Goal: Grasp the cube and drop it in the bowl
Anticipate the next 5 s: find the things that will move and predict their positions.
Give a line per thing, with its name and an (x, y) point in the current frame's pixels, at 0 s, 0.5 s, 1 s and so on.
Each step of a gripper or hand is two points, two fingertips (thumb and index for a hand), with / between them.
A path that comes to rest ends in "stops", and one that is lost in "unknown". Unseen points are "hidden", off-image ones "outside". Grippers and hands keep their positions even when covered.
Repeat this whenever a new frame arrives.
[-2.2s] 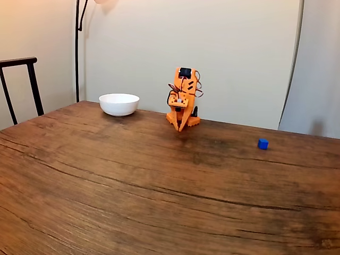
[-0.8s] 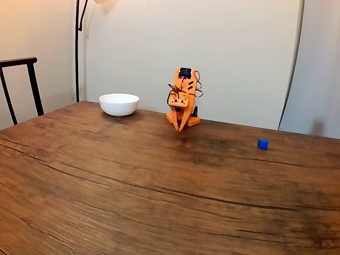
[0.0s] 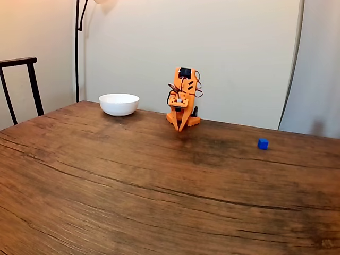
gripper: (179, 127)/(179, 127) (187, 128)/(187, 128) (217, 112)/(217, 112) (232, 103)/(232, 103) (239, 87)/(239, 87) (261, 93)/(261, 93) (271, 105)/(271, 105) (272, 115)/(274, 115) (280, 129)/(290, 131) (279, 135)/(295, 137) (282, 142)/(297, 145)

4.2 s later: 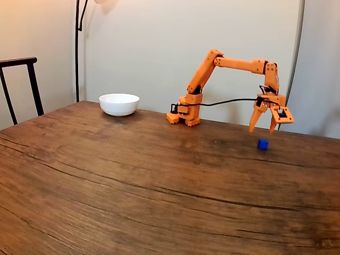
blue cube: (263, 144) (263, 144) (263, 144) (263, 144) (263, 144) (265, 144) (267, 145) (267, 145) (268, 145) (259, 138) (267, 127)
gripper: (281, 132)/(295, 134) (281, 139)/(297, 141) (282, 142)/(298, 145) (282, 148)/(302, 152) (282, 148)/(298, 151) (282, 148)/(292, 150) (281, 149)/(290, 151) (279, 151)/(287, 153) (278, 151)/(283, 152) (272, 144)/(276, 146) (282, 130)/(282, 131)

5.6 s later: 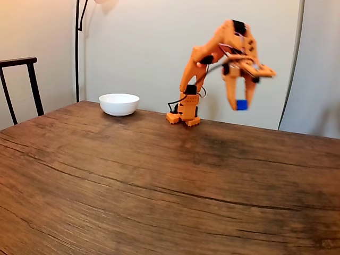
blue cube: (242, 105) (181, 77) (147, 65) (137, 63) (129, 72) (121, 83) (117, 95) (117, 101) hidden hidden hidden
human hand: outside outside outside outside outside outside (330, 109)/(324, 102) (331, 107)/(323, 99) (335, 102)/(327, 95) outside outside
gripper: (258, 107)/(252, 106) (191, 80)/(183, 79) (142, 61)/(140, 63) (126, 57)/(128, 60) (113, 68)/(117, 70) (107, 79)/(112, 82) (106, 89)/(110, 91) (108, 92)/(119, 97) (103, 84)/(115, 89) (101, 64)/(116, 73) (121, 48)/(124, 54)

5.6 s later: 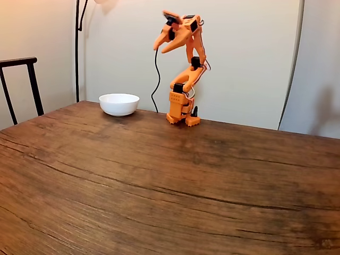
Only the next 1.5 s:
gripper: (156, 40)/(152, 43) (177, 40)/(175, 42) (182, 37)/(182, 37) (181, 57)/(181, 57)

